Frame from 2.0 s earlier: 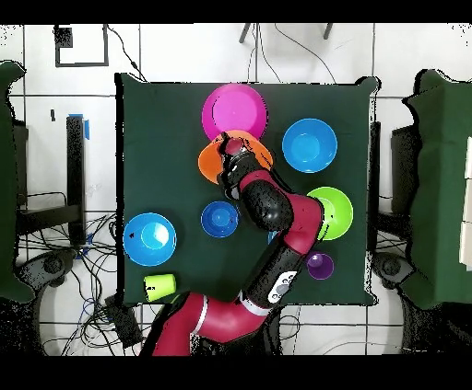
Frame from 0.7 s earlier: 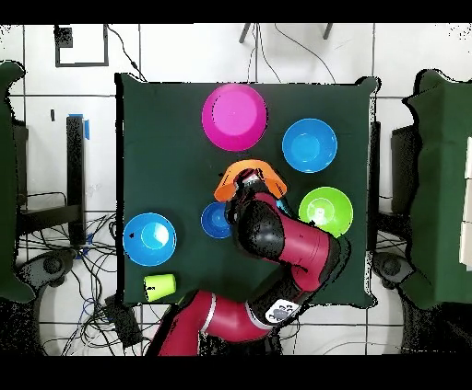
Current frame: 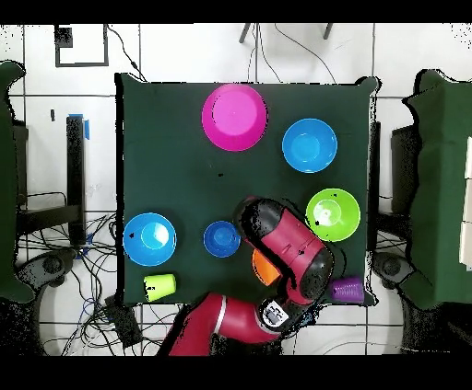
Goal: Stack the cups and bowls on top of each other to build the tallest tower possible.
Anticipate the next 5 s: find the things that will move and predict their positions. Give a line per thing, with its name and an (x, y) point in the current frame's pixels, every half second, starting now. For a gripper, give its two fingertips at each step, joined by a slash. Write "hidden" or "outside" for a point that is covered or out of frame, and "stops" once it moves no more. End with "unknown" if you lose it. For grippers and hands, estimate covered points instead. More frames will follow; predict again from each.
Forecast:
large orange bowl: (282, 260) (300, 267) (315, 256) (321, 227) (330, 211) (333, 198) (321, 192) (313, 189) (305, 186) (290, 176) (270, 155)
purple cup: (347, 290) hidden hidden (315, 335) (305, 350) hidden hidden hidden (293, 348) (294, 350) (295, 351)
small teal bowl: (304, 311) (332, 309) (366, 328) (392, 347) (388, 339) stops
turquoise cup: hidden (341, 299) (356, 300) (378, 302) hidden hidden hidden hidden hidden hidden hidden
gripper: (283, 230)/(283, 230) (288, 246)/(288, 246) (286, 245)/(286, 245) (285, 236)/(285, 236) (290, 220)/(290, 220) (291, 213)/(291, 213) (279, 206)/(279, 206) (270, 197)/(270, 197) (263, 197)/(263, 197) (249, 192)/(249, 192) (232, 174)/(232, 174)

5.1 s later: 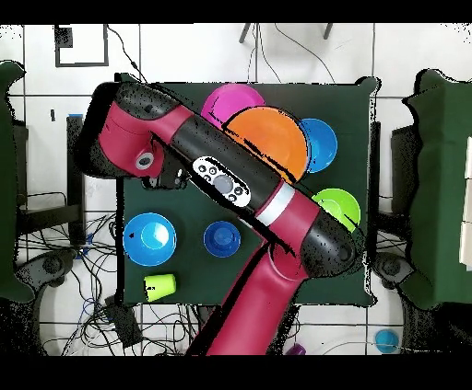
large orange bowl: (265, 149) (229, 111) (218, 112) (231, 111) (232, 112) (233, 112) (236, 113) (237, 113) (236, 113) (233, 114) (228, 114)
gripper: (229, 166)/(229, 166) (202, 140)/(202, 140) (196, 142)/(196, 142) (209, 143)/(209, 143) (209, 144)/(209, 144) (210, 144)/(210, 144) (213, 144)/(213, 144) (214, 145)/(214, 145) (213, 145)/(213, 145) (210, 147)/(210, 147) (206, 146)/(206, 146)

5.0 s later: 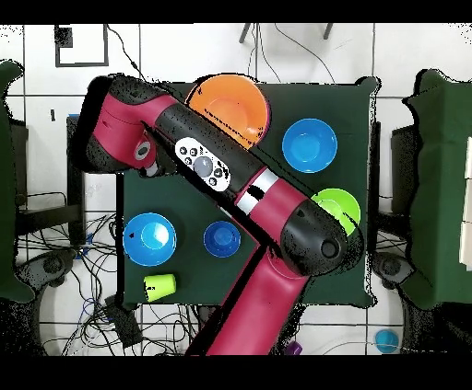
gripper: (205, 146)/(205, 146) (205, 146)/(205, 146) (207, 145)/(207, 145) (209, 144)/(209, 144) (207, 146)/(215, 141) (206, 146)/(217, 140) (209, 147)/(219, 141) (204, 154)/(216, 148) (198, 170)/(212, 164) (207, 201)/(222, 205) (217, 218)/(228, 229)

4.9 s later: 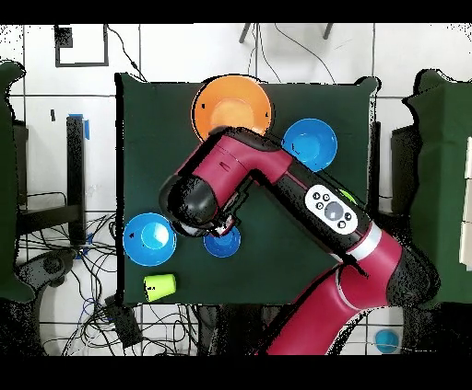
small dark blue bowl: (222, 238) (222, 238) (222, 238) (222, 238) (222, 238) hidden hidden (219, 235) (218, 230) (221, 225) (222, 222)
gripper: (215, 213)/(227, 223) (219, 231)/(229, 242) (207, 243)/(216, 256) (200, 248)/(207, 261) (202, 243)/(208, 256) (206, 237)/(212, 250) (213, 235)/(219, 247) (220, 226)/(225, 238) (224, 219)/(230, 231) (225, 214)/(230, 226) (226, 213)/(231, 225)

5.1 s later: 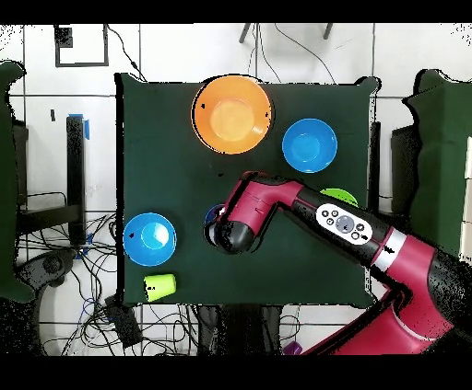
gripper: (227, 213)/(232, 225) (220, 224)/(225, 236) (213, 231)/(218, 245) (206, 232)/(211, 245) (201, 230)/(207, 243) (204, 223)/(212, 235) (204, 220)/(216, 226) (206, 217)/(218, 223) (210, 212)/(222, 218) (214, 208)/(226, 215) (215, 207)/(227, 213)

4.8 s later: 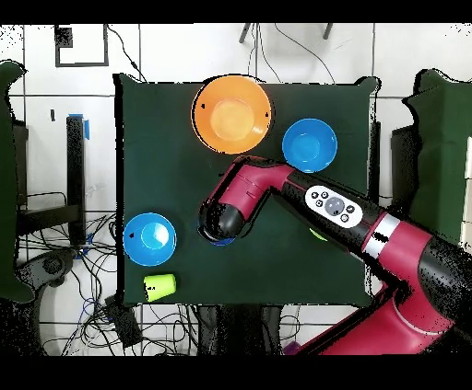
small dark blue bowl: (221, 227) (230, 222) (236, 219) (229, 219) hidden (220, 215) stops
gripper: (214, 208)/(226, 214) (219, 208)/(223, 210) (220, 209)/(220, 209) (213, 208)/(213, 208) (206, 201)/(218, 208) (205, 200)/(217, 207) (203, 200)/(216, 207) (202, 201)/(214, 207) (203, 200)/(216, 207) (207, 200)/(219, 207) (210, 199)/(222, 206)

